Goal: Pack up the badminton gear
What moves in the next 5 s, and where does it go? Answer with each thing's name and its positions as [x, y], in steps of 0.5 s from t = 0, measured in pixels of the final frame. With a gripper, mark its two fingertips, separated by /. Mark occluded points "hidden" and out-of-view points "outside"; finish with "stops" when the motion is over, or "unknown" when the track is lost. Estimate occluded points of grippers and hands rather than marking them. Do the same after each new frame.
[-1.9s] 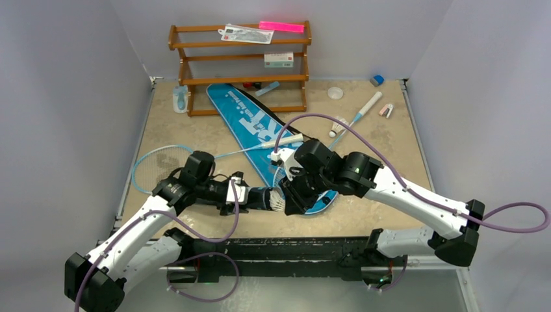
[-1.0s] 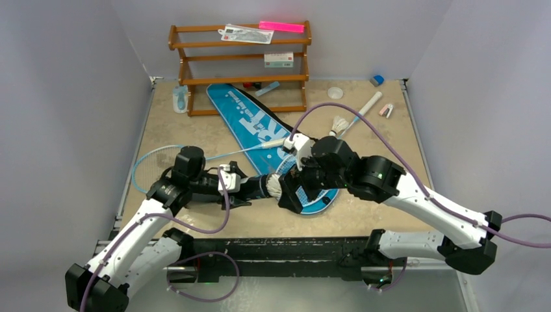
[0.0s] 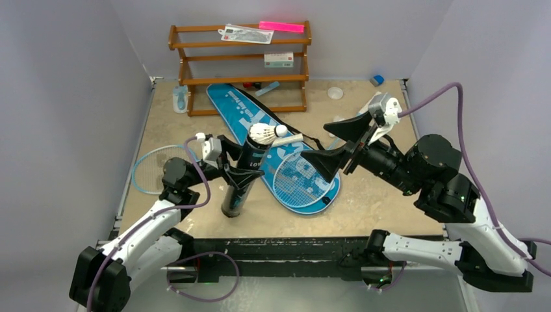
black shuttlecock tube: [245, 172] [255, 162] [256, 161] [251, 164] [250, 165] [247, 165] stops
white feather shuttlecock: [266, 133] [267, 125] [263, 127] [257, 134] [255, 135] [250, 135] [245, 137] [244, 139] stops
robot's left gripper: [259, 152]/[264, 170] [264, 140]/[271, 158] [264, 140]/[272, 157] [259, 145]/[267, 163] [258, 145]/[267, 164] [256, 145]/[266, 166] [250, 144]/[265, 170] [246, 142]/[262, 166] [242, 141]/[260, 164] [245, 142]/[262, 166] [247, 143]/[263, 166]
robot's right gripper: [300, 149]/[321, 125] [291, 147]/[313, 124] [291, 135]/[315, 117] [256, 134]/[276, 116] [259, 133]/[270, 122] [260, 131]/[265, 126] [250, 129]/[255, 123] [248, 131]/[253, 126] [247, 131]/[252, 125] [245, 133]/[249, 127] [243, 136]/[248, 130]

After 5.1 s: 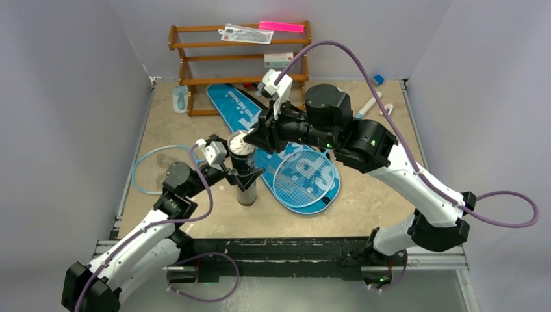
white feather shuttlecock: [243, 143] [244, 148] [248, 150] [250, 146] [251, 142] [252, 138] [252, 139] [253, 139] [253, 141] [252, 146] [252, 147]
robot's left gripper: [248, 143]/[264, 167] [252, 144]/[267, 169] [258, 146]/[269, 172] [262, 148]/[271, 168] [263, 149]/[271, 166] [264, 150]/[271, 168] stops
robot's right gripper: [245, 137]/[249, 130] [245, 141]/[249, 134] [246, 144]/[250, 138] [246, 148]/[260, 129] [264, 127]/[264, 127] [253, 130]/[253, 130] [249, 139]/[249, 139] [253, 122]/[254, 121] [253, 128]/[255, 125] [249, 136]/[250, 135] [249, 136]/[250, 135]

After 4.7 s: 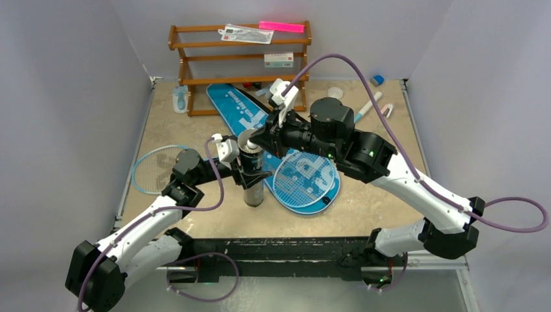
black shuttlecock tube: [252, 167] [253, 167] [253, 167] [251, 168] [249, 168] [248, 168] [248, 168] [248, 167] [243, 152] [240, 149] [238, 153]
white feather shuttlecock: [251, 147] [252, 147] [252, 148] [249, 149] [245, 149] [243, 149] [244, 149] [244, 145] [244, 130] stops
robot's left gripper: [266, 154]/[272, 172] [267, 153]/[273, 172] [268, 154]/[273, 172] [267, 153]/[272, 173] [256, 151]/[268, 176] [249, 163]/[262, 185] [252, 164]/[265, 186] [255, 165]/[264, 181] [247, 148]/[258, 164] [242, 153]/[253, 170] [240, 155]/[251, 172]
robot's right gripper: [249, 137]/[250, 136] [248, 133]/[250, 131] [252, 140]/[252, 140] [276, 133]/[279, 130] [292, 145]/[295, 142] [298, 149]/[301, 147] [300, 150]/[304, 148] [312, 149]/[314, 148] [309, 142]/[312, 142] [315, 131]/[330, 136] [327, 125]/[338, 131]

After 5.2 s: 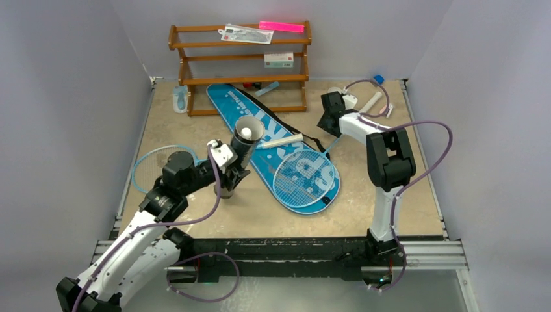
white feather shuttlecock: hidden hidden hidden [313, 123] [308, 145] [304, 165] [302, 170] [301, 175] [296, 179] [293, 182] [290, 185]
robot's right gripper: [326, 126]/[335, 131] [328, 127]/[335, 131] [329, 128]/[333, 130] [326, 125]/[331, 126] [304, 162]/[309, 160] [311, 174]/[316, 173] [313, 176]/[319, 174] [307, 180]/[313, 178] [305, 183]/[321, 179] [299, 196]/[310, 189] [295, 196]/[306, 188]

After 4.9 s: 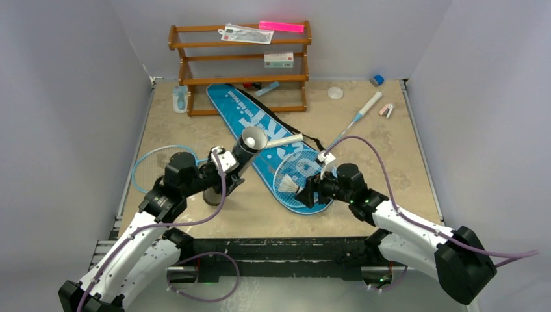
black shuttlecock tube: [236, 165] [235, 164] [235, 164] [235, 163] [235, 163] [239, 173] [240, 182] [242, 186] [243, 189] stops
white feather shuttlecock: [250, 143] [249, 142] [249, 142] [248, 142] [248, 142] [260, 156] [272, 172] [277, 178] [281, 182] hidden hidden
white feather shuttlecock: [290, 185] [290, 185] [289, 185] [288, 185] [287, 185] [292, 180] [304, 173] [309, 178] [305, 184] [303, 187] [302, 189]
robot's left gripper: [233, 162]/[244, 179] [233, 162]/[243, 178] [232, 161]/[243, 178] [232, 161]/[242, 177] [232, 161]/[242, 177] [237, 166]/[245, 184] [239, 176]/[242, 195] [242, 180]/[244, 199] [246, 185]/[246, 204] [247, 187]/[247, 206] [248, 189]/[247, 208]
robot's right gripper: [295, 197]/[307, 188] [294, 192]/[303, 185] [293, 194]/[301, 188] [292, 195]/[299, 190] [293, 194]/[298, 190] [294, 186]/[300, 183] [313, 184]/[319, 181] [322, 186]/[327, 182] [315, 193]/[320, 189] stops

